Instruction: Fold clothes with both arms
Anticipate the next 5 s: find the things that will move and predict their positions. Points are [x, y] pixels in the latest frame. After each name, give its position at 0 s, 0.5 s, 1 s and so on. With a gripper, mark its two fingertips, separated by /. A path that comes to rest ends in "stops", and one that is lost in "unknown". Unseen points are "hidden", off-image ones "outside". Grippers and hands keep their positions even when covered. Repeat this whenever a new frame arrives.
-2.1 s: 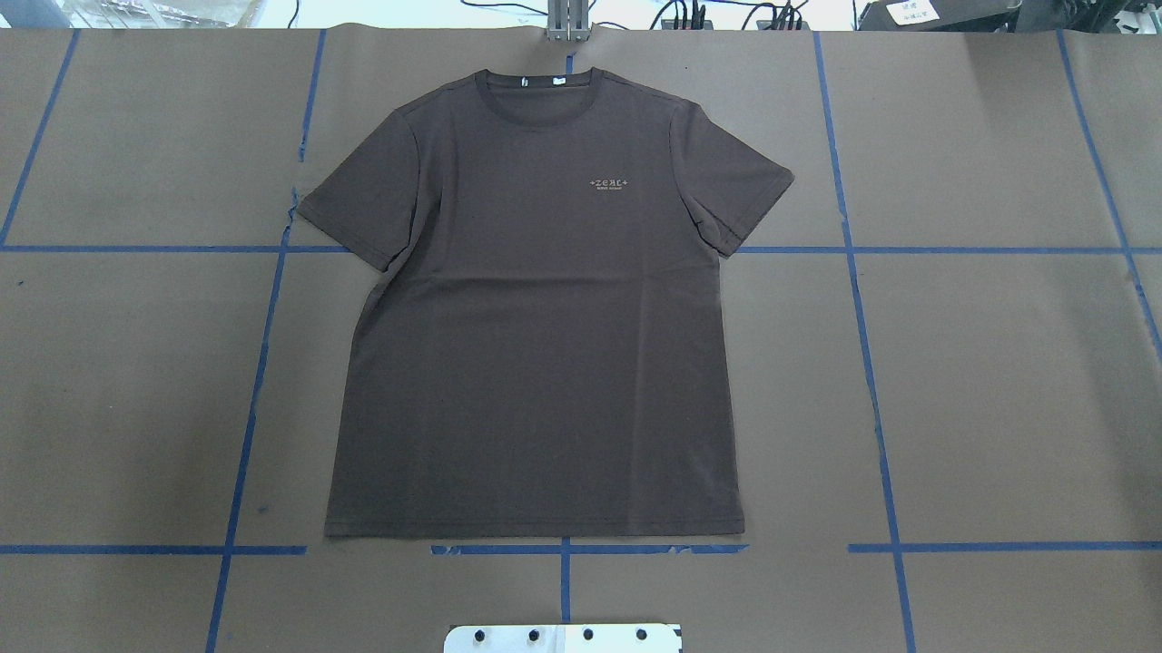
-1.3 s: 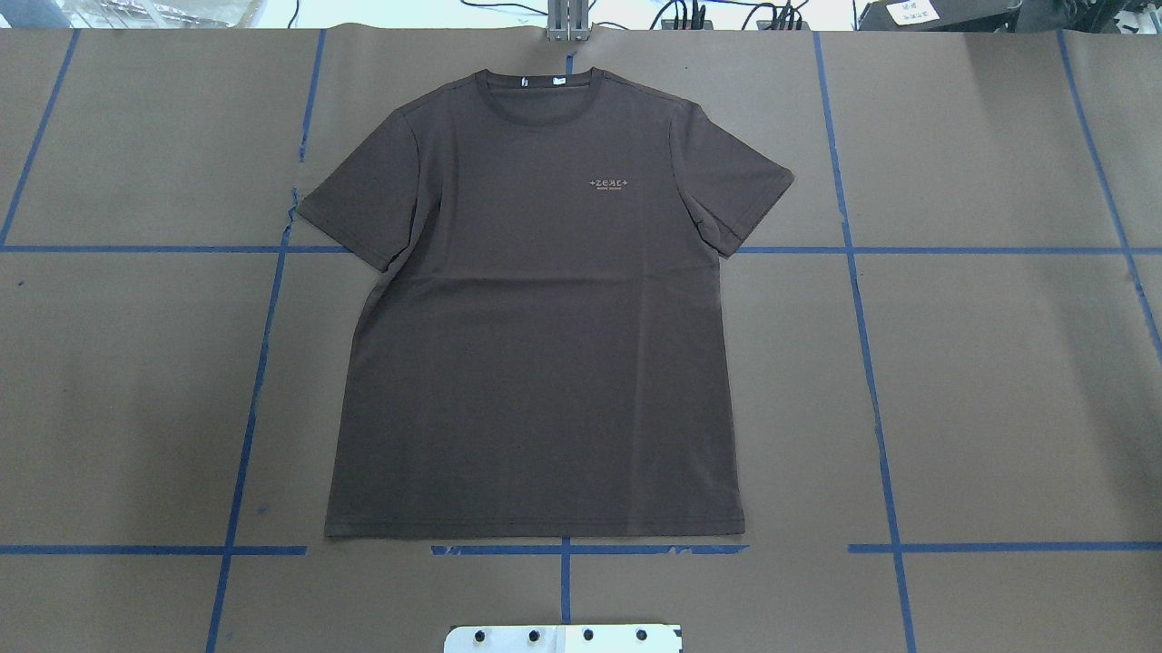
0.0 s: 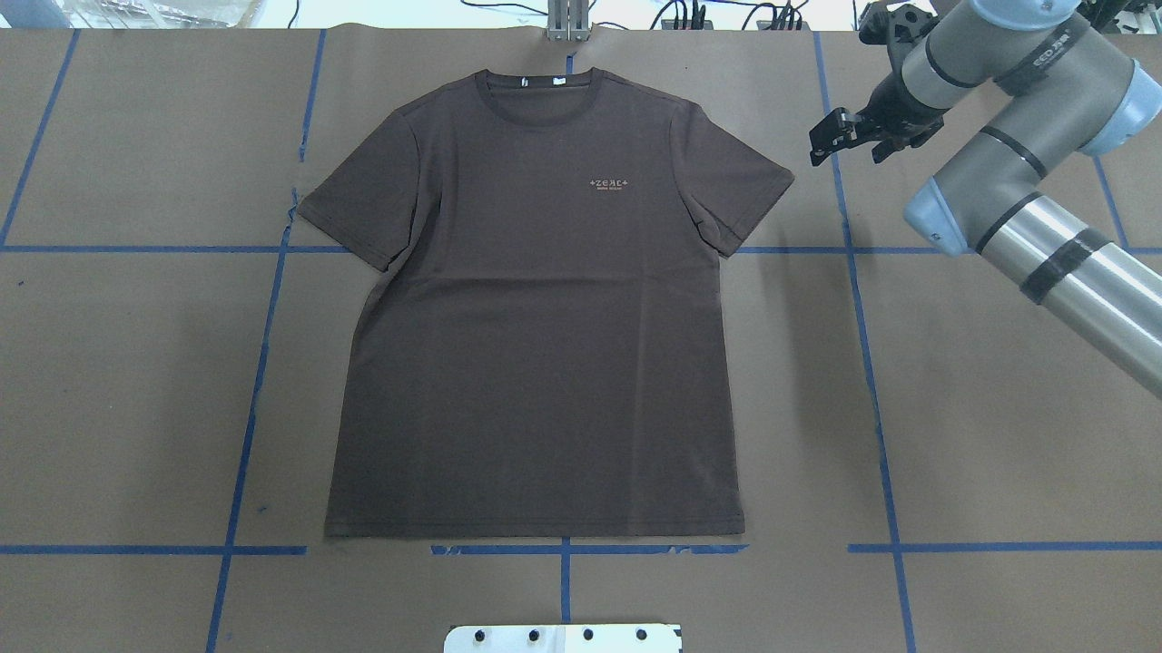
robot's left gripper: outside outside outside outside outside outside outside outside outside outside/[6, 94] [146, 136]/[212, 137]
robot's right gripper: [814, 162]/[871, 159] [766, 167]/[822, 160] [761, 174]/[815, 168] [767, 179]/[815, 174] [775, 179]/[796, 177] [769, 167]/[771, 167] [705, 145]/[706, 145] [628, 165]/[629, 165] [613, 170]/[627, 167] [595, 161]/[653, 156] [669, 144]/[735, 146]

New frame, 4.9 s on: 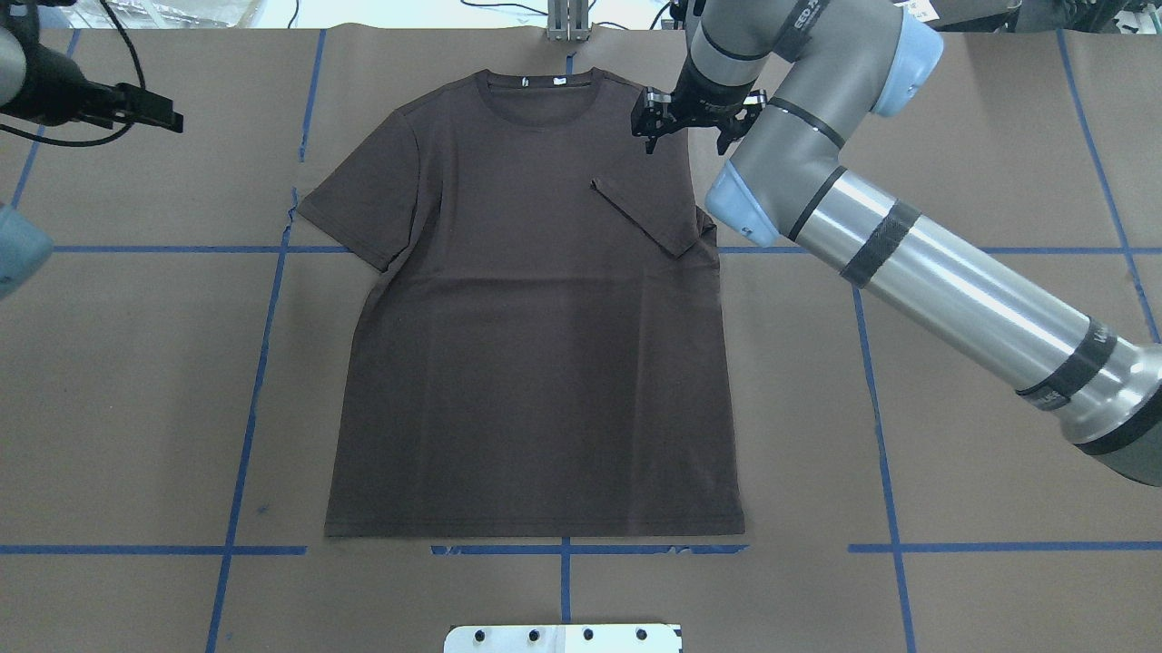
robot's left gripper: [119, 125]/[184, 129] [247, 201]/[310, 194] [275, 211]/[335, 204] [277, 213]/[335, 207] [280, 213]/[334, 207] [296, 210]/[328, 206] [321, 200]/[323, 199] [304, 164]/[305, 164] [321, 143]/[323, 143] [391, 166]/[392, 166] [482, 188]/[483, 187]
robot's right gripper: [655, 149]/[721, 150] [723, 137]/[791, 144] [726, 143]/[794, 149] [719, 149]/[786, 155] [716, 152]/[783, 158] stops

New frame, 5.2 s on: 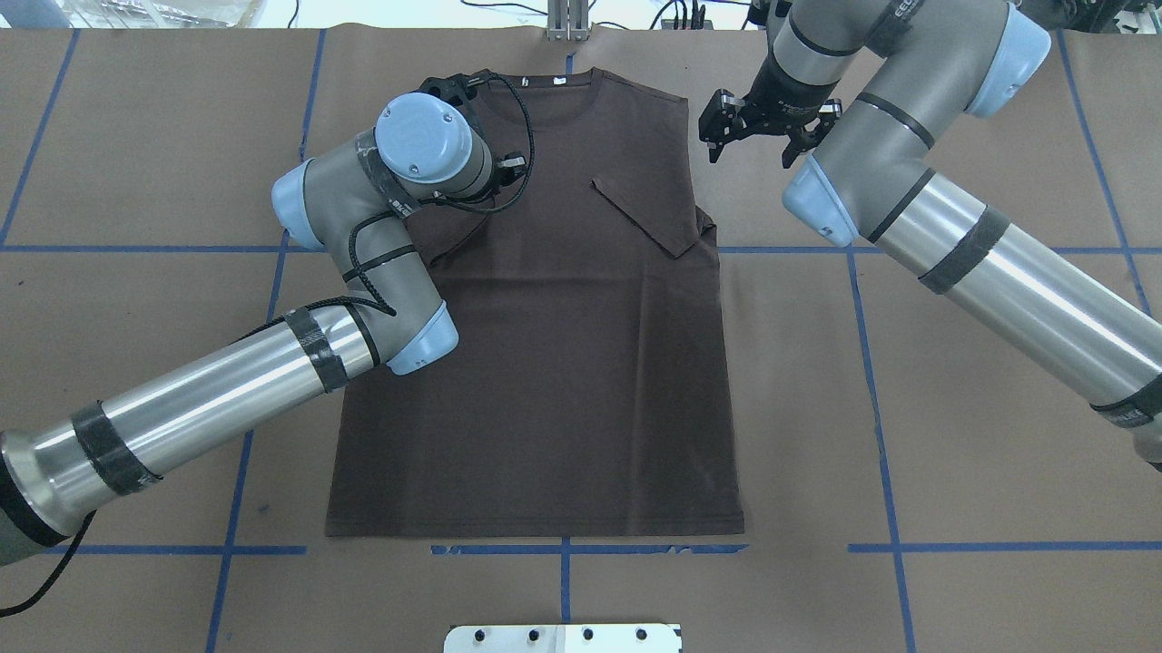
robot's left gripper: [491, 189]/[492, 189] [480, 191]/[515, 180] [414, 226]/[479, 219] [341, 257]/[410, 256] [328, 262]/[397, 261] [329, 262]/[399, 261] [330, 261]/[399, 261] [329, 260]/[399, 260] [328, 260]/[399, 259] [325, 263]/[395, 261] [308, 331]/[379, 321]
robot's right gripper: [715, 159]/[782, 164] [713, 161]/[779, 165] [700, 242]/[768, 253] [697, 426]/[768, 440] [704, 526]/[775, 540] [704, 528]/[774, 543] [716, 528]/[788, 544] [714, 530]/[780, 544] [735, 527]/[751, 530] [740, 521]/[740, 521] [738, 516]/[738, 516]

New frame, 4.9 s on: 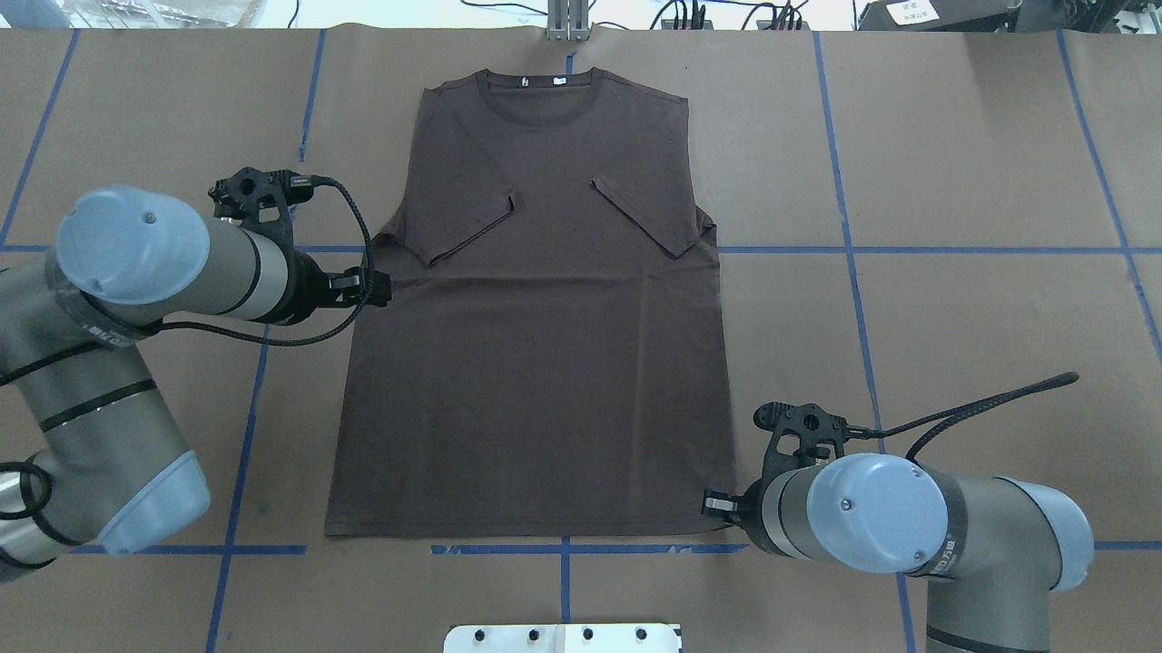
dark brown t-shirt: [539, 316] [539, 316] [539, 316] [539, 316] [539, 316] [539, 316] [539, 316] [539, 316] [541, 317] [551, 353] [558, 389]
robot's left gripper: [310, 313]/[381, 304] [301, 449]/[371, 426] [309, 515]/[373, 487] [308, 522]/[368, 495] [319, 523]/[358, 505] [323, 526]/[351, 514] [318, 530]/[353, 515] [324, 529]/[342, 521] [336, 527]/[337, 526] [333, 562]/[334, 561] outside
robot's right gripper: [737, 517]/[738, 517] [739, 513]/[740, 513] [739, 503]/[739, 503] [736, 500]/[737, 501] [736, 498]/[736, 498] [737, 498]/[738, 498] [738, 498]/[738, 498] [738, 497]/[738, 497] [743, 490]/[743, 490] [773, 535]/[773, 535] [829, 639]/[830, 639]

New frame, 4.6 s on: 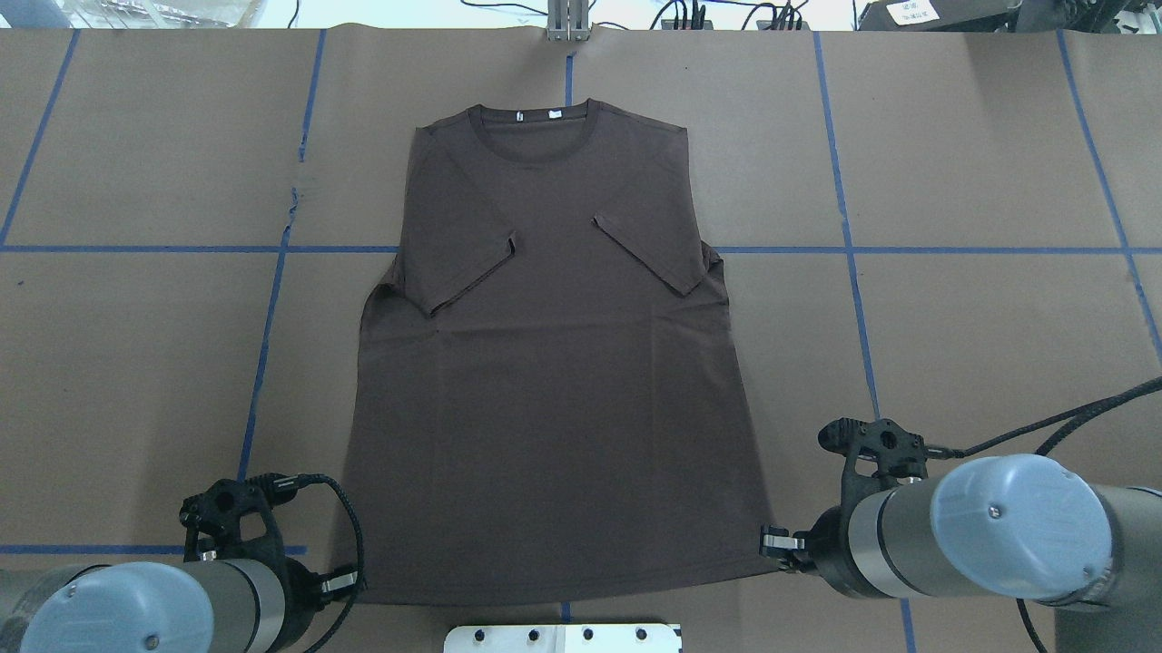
dark brown t-shirt: [554, 365] [560, 399] [562, 402] [555, 341] [550, 317] [545, 301] stops
robot's left gripper: [332, 596]/[333, 596] outside [325, 545]/[326, 545] [327, 384]/[328, 384] [328, 262]/[329, 262] [332, 216]/[334, 216] [352, 196]/[353, 196] [350, 192]/[354, 192] [329, 184]/[380, 181] [324, 179]/[395, 176] [325, 176]/[396, 172]
robot's right gripper: [789, 568]/[789, 568] [830, 630]/[830, 631] [797, 482]/[798, 482] [763, 307]/[763, 307] [732, 212]/[732, 212] [725, 168]/[726, 168] [714, 156]/[715, 156] [703, 159]/[721, 165] [710, 188]/[771, 208] [706, 305]/[768, 325] [696, 352]/[757, 368]

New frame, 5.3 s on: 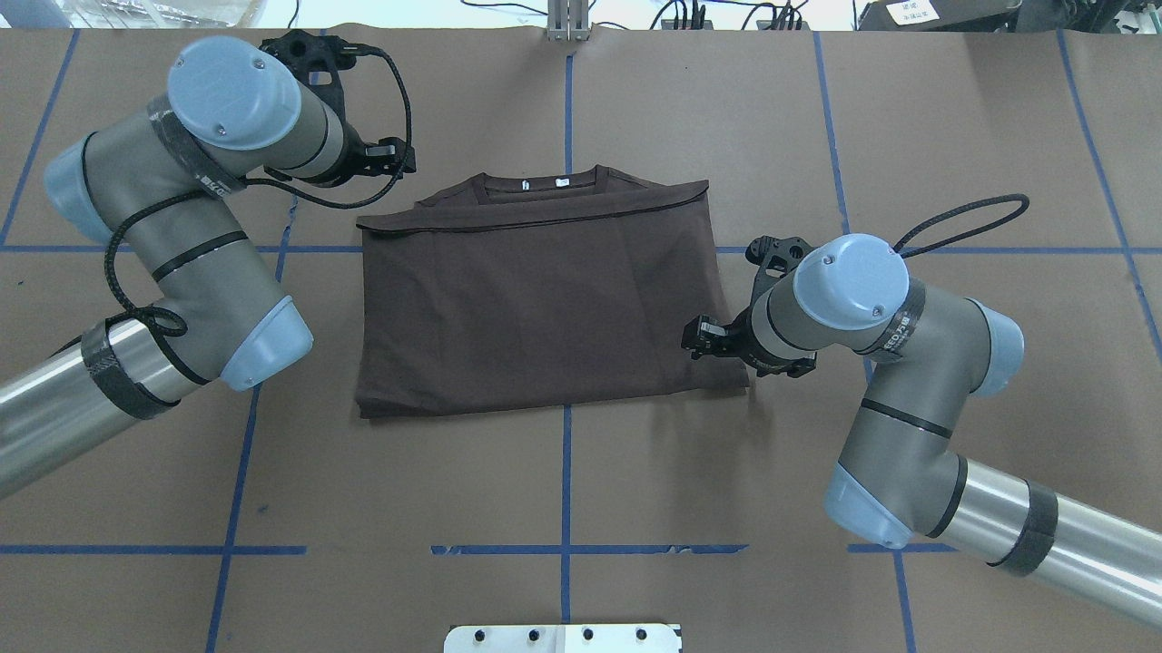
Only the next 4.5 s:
dark brown t-shirt: [546, 296] [553, 300] [562, 307] [650, 383] [715, 457] [715, 457] [715, 457] [715, 457] [710, 450] [704, 443]
robot's left gripper: [325, 174]/[396, 170] [325, 173]/[397, 169] [325, 173]/[397, 169] [328, 172]/[399, 167] [342, 189]/[414, 179] [391, 354]/[463, 330] [472, 517]/[533, 484] [487, 505]/[539, 476] [507, 481]/[516, 476] [499, 440]/[499, 439]
robot's right gripper: [702, 352]/[759, 367] [727, 359]/[739, 362] [754, 383]/[755, 383] [846, 517]/[847, 518] [867, 630]/[887, 631] [811, 536]/[879, 545] [813, 460]/[888, 471] [805, 448]/[880, 459] stops

